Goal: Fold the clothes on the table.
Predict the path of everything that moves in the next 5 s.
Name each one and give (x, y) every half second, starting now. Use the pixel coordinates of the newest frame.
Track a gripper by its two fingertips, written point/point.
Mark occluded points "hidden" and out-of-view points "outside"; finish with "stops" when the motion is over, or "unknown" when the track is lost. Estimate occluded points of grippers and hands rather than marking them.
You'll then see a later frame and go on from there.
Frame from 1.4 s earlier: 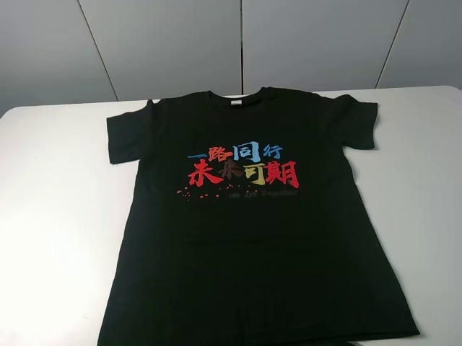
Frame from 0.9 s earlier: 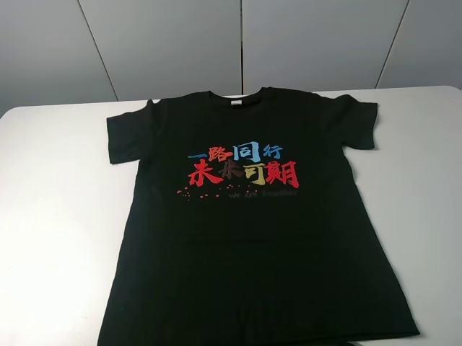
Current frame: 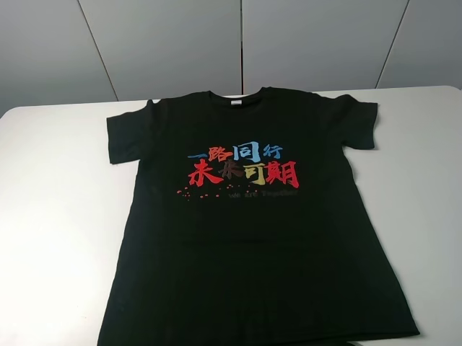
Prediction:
left gripper: outside outside outside outside outside (36, 104)/(40, 92) (82, 139)/(88, 128) (129, 176)/(137, 166) (158, 195)/(166, 187) (159, 190)/(165, 184) (160, 184)/(165, 180)
right gripper: outside outside outside outside outside (418, 88)/(422, 101) (394, 113)/(414, 118) (369, 139)/(407, 136) (351, 157)/(392, 151) (341, 163)/(368, 159) (332, 168)/(343, 168)

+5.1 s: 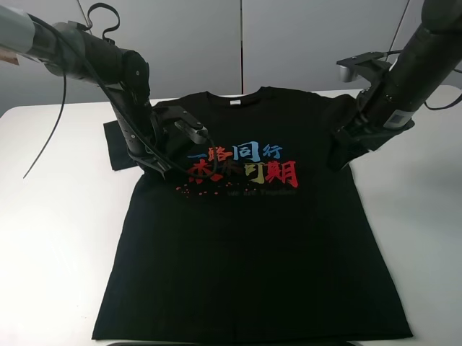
black printed T-shirt: (248, 218) (248, 218) (248, 218) (248, 218) (250, 215) (252, 202) (258, 151) (264, 86) (261, 92) (261, 116) (255, 156)
left gripper: (160, 183)/(165, 180) (160, 183)/(165, 180) (160, 183)/(165, 180) (160, 183)/(165, 180) (160, 183)/(165, 180) (162, 173)/(166, 169) (167, 119)/(173, 114) (158, 56)/(164, 51) (145, 69)/(151, 64) (142, 92)/(149, 87) (111, 140)/(120, 133)
right gripper: (331, 169)/(339, 169) (327, 176)/(336, 177) (323, 183)/(334, 184) (319, 190)/(331, 191) (319, 179)/(328, 181) (321, 158)/(326, 161) (325, 100)/(331, 103) (342, 29)/(348, 33) (350, 43)/(357, 49) (368, 94)/(377, 104) (370, 144)/(379, 154)

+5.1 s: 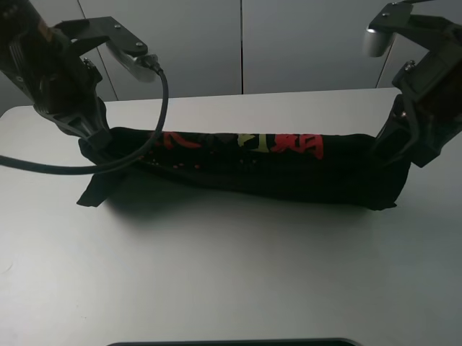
black printed T-shirt: (253, 167) (249, 176) (244, 185) (241, 193) (238, 197) stops
left gripper: (101, 154)/(110, 146) (113, 160)/(122, 153) (125, 167)/(133, 160) (139, 174)/(147, 166) (153, 176)/(161, 169) (142, 172)/(155, 168) (97, 162)/(137, 170) (89, 171)/(131, 179) (91, 182)/(130, 190) (92, 194)/(129, 200) (93, 195)/(129, 200)
right gripper: (369, 156)/(377, 165) (361, 161)/(369, 170) (352, 167)/(361, 176) (342, 173)/(350, 181) (325, 176)/(333, 183) (321, 172)/(332, 180) (326, 185)/(338, 194) stops

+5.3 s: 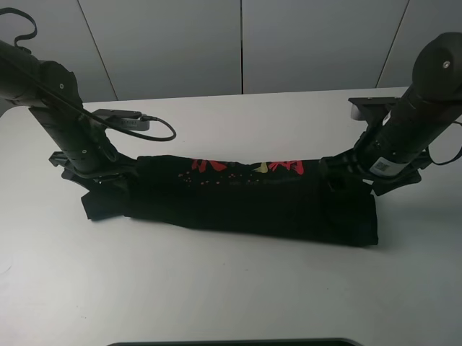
black printed T-shirt: (238, 200) (238, 200) (238, 200) (238, 199) (237, 198) (237, 194) (236, 180) (211, 174) (186, 184) (179, 186) (176, 188)
right gripper: (324, 183)/(336, 194) (323, 183)/(335, 194) (319, 189)/(329, 202) (322, 194)/(329, 204) (326, 198)/(331, 205) (332, 189)/(338, 197) (323, 152)/(328, 159) (262, 134)/(267, 141) (206, 152)/(210, 159) (186, 156)/(190, 162) (178, 160)/(182, 167)

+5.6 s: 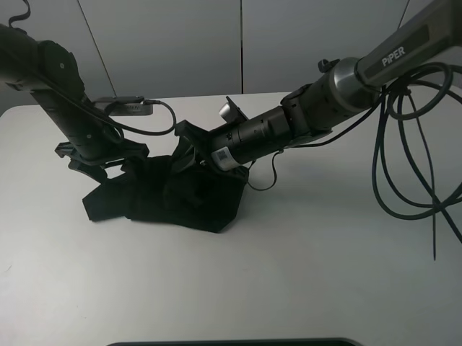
black printed T-shirt: (173, 190) (173, 190) (169, 186) (168, 187) (168, 187) (167, 187) (165, 187) stops
left gripper: (104, 182)/(139, 184) (103, 127)/(143, 128) (103, 125)/(143, 125) (109, 125)/(148, 126) (150, 142)/(190, 146) (147, 155)/(186, 165) (117, 158)/(154, 169) (96, 151)/(134, 159) (98, 155)/(137, 159) (100, 185)/(132, 188) (91, 161)/(128, 167)
right gripper: (170, 167)/(175, 173) (157, 160)/(161, 167) (123, 153)/(154, 166) (164, 157)/(173, 169) (242, 154)/(264, 151) (265, 153)/(291, 146) (269, 152)/(294, 145) (269, 153)/(294, 146) (273, 159)/(298, 150) (275, 161)/(301, 152) (276, 165)/(302, 155)

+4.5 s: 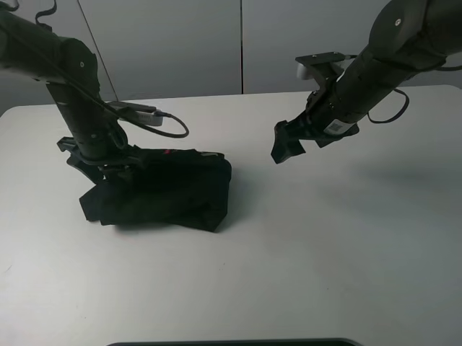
left gripper: (100, 186)/(131, 190) (90, 160)/(128, 166) (67, 125)/(113, 132) (35, 82)/(87, 91) outside outside outside outside outside outside outside
right gripper: (275, 161)/(301, 152) (277, 165)/(303, 155) (280, 149)/(309, 140) (284, 118)/(319, 110) outside outside outside outside outside outside outside

